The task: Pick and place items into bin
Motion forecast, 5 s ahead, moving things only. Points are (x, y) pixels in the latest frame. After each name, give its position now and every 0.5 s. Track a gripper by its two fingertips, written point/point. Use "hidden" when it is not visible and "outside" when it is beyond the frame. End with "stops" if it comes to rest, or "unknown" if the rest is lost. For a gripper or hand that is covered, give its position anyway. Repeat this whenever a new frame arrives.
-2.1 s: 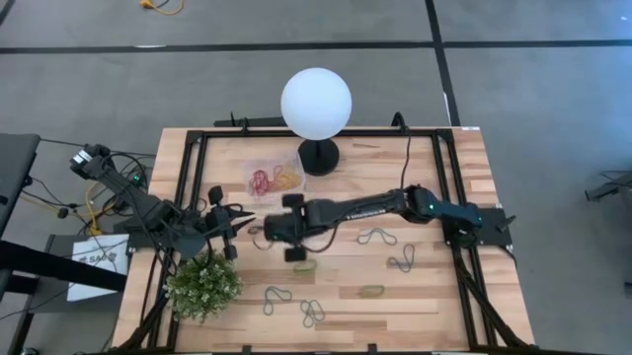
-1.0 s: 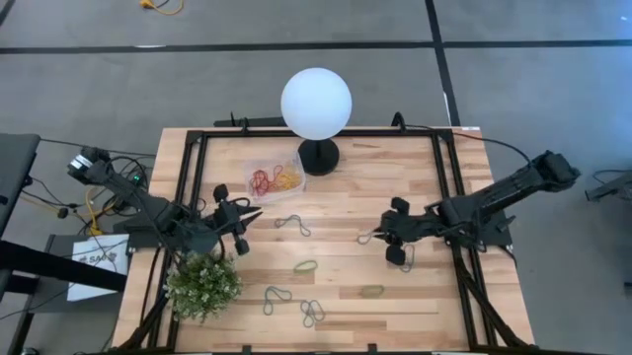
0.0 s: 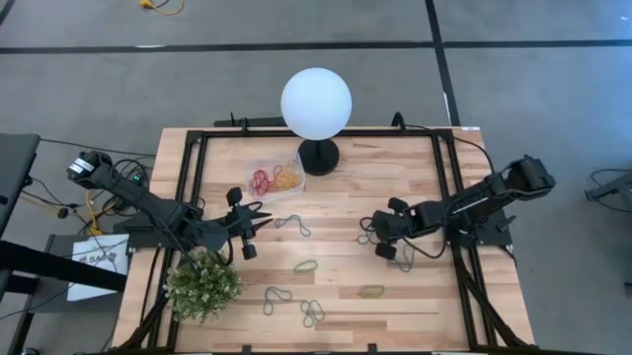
gray-blue rubber band: (376, 237) (366, 233) (353, 230) (340, 227) (329, 224) (327, 222) (326, 220) (325, 218) hidden hidden hidden
robot's left gripper: (272, 215)/(273, 218) (272, 215)/(273, 218) (295, 216)/(296, 219) (315, 217)/(316, 222) (319, 213)/(320, 225) (325, 209)/(326, 221) (325, 205)/(327, 217) (325, 209)/(325, 212) (309, 185)/(309, 185) (269, 165)/(269, 165) (256, 165)/(256, 165)
robot's right gripper: (377, 232)/(378, 228) (358, 222)/(358, 222) (334, 217)/(334, 217) (335, 219)/(335, 219) (333, 218)/(333, 218) (332, 217)/(332, 217) (330, 211)/(330, 211) (330, 211)/(330, 210) (331, 214)/(333, 209) stops

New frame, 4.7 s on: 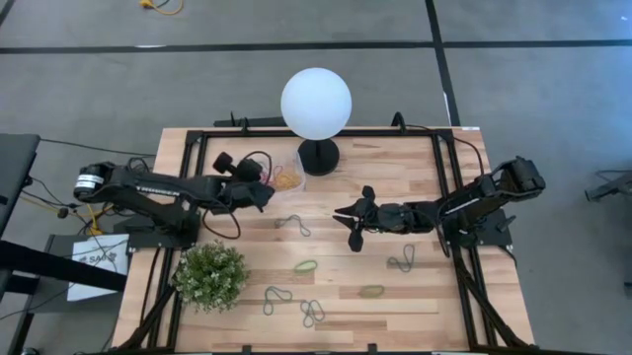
robot's left gripper: (257, 163)/(257, 163) (255, 167)/(255, 167) (251, 165)/(254, 167) (256, 167)/(260, 170) (290, 208)/(290, 213) (292, 215)/(292, 220) (293, 213)/(293, 218) (294, 219)/(294, 224) (299, 218)/(299, 221) (300, 221)/(300, 221) (302, 213)/(302, 213)

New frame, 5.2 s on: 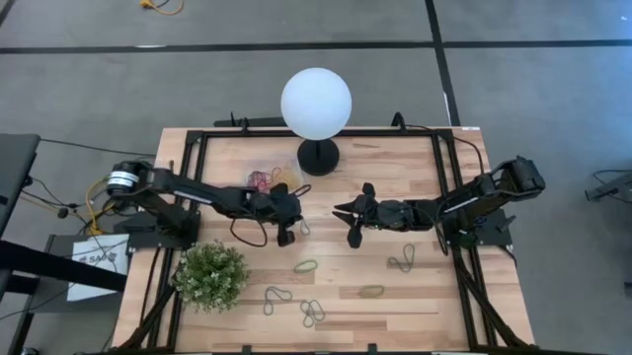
gray-blue rubber band: (293, 225) (293, 225) (294, 225) (295, 228) (295, 240) (295, 240) hidden hidden hidden hidden hidden
robot's left gripper: (301, 218)/(301, 219) (302, 220)/(303, 226) (302, 218)/(304, 225) (308, 226)/(309, 233) (308, 242)/(307, 248) (309, 245)/(309, 251) (310, 243)/(310, 244) (304, 219)/(304, 219) (266, 176)/(266, 176) (264, 178)/(264, 178) (261, 172)/(261, 172)

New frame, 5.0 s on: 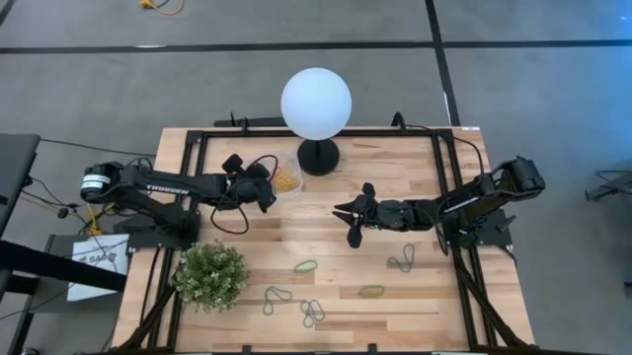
robot's left gripper: (261, 172)/(261, 172) (262, 175)/(265, 178) (289, 202)/(291, 207) (294, 243)/(292, 249) (292, 231)/(291, 236) stops
robot's right gripper: (332, 212)/(334, 207) (332, 212)/(334, 207) (332, 212)/(334, 207) (332, 212)/(334, 207) (341, 229)/(341, 224) (392, 273)/(393, 269) (406, 272)/(407, 267) (407, 266)/(408, 262) (397, 260)/(397, 260) (395, 264)/(396, 260) (398, 269)/(401, 261)

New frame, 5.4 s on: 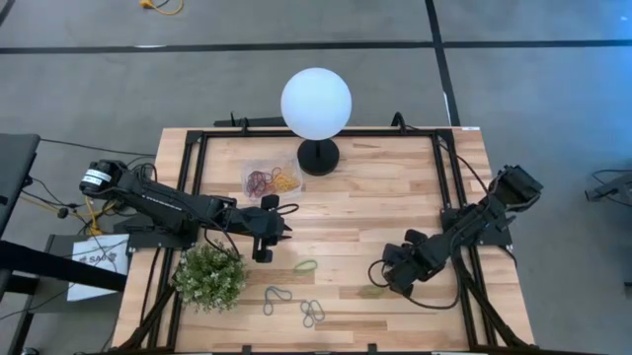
gray-blue rubber band: hidden hidden hidden hidden (323, 222) (310, 215) (306, 211) hidden hidden hidden hidden
robot's left gripper: (292, 231)/(291, 236) (291, 231)/(291, 236) (291, 231)/(291, 236) (301, 229)/(301, 234) (306, 220)/(306, 229) (308, 203)/(309, 216) (309, 197)/(309, 209) (304, 197)/(304, 197) (266, 166)/(266, 166) (261, 166)/(261, 166) (244, 168)/(250, 172)
robot's right gripper: (397, 268)/(401, 258) (396, 272)/(400, 258) (389, 261)/(389, 260) (348, 229)/(348, 229) (323, 219)/(323, 218) (310, 215)/(310, 215) (307, 209)/(307, 209) (311, 220)/(312, 213) (330, 245)/(332, 237) (332, 250)/(334, 243) (332, 251)/(334, 243)

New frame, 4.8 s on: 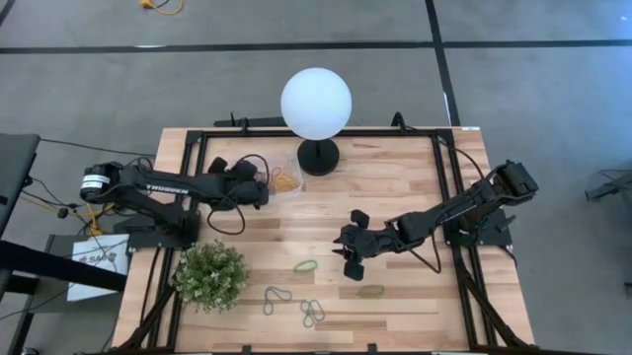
teal rubber band: (275, 299) (275, 299) (275, 299) (275, 299) (275, 299) (275, 299) (283, 287) (291, 274) (298, 261) stops
robot's left gripper: (245, 169)/(248, 171) (253, 168)/(259, 173) (278, 190)/(281, 197) (296, 208)/(297, 217) (289, 188)/(292, 196) (280, 193)/(284, 200) (280, 193)/(283, 200) (280, 193)/(284, 201) (296, 207)/(297, 215) (292, 211)/(293, 219) (292, 211)/(293, 219)
robot's right gripper: (332, 251)/(334, 243) (332, 251)/(333, 243) (332, 251)/(333, 243) (324, 260)/(324, 252) (285, 294)/(283, 285) (278, 298)/(277, 290) (281, 298)/(281, 297) (289, 284)/(289, 284) (307, 227)/(307, 227) (320, 248)/(320, 245) (313, 261)/(312, 249)

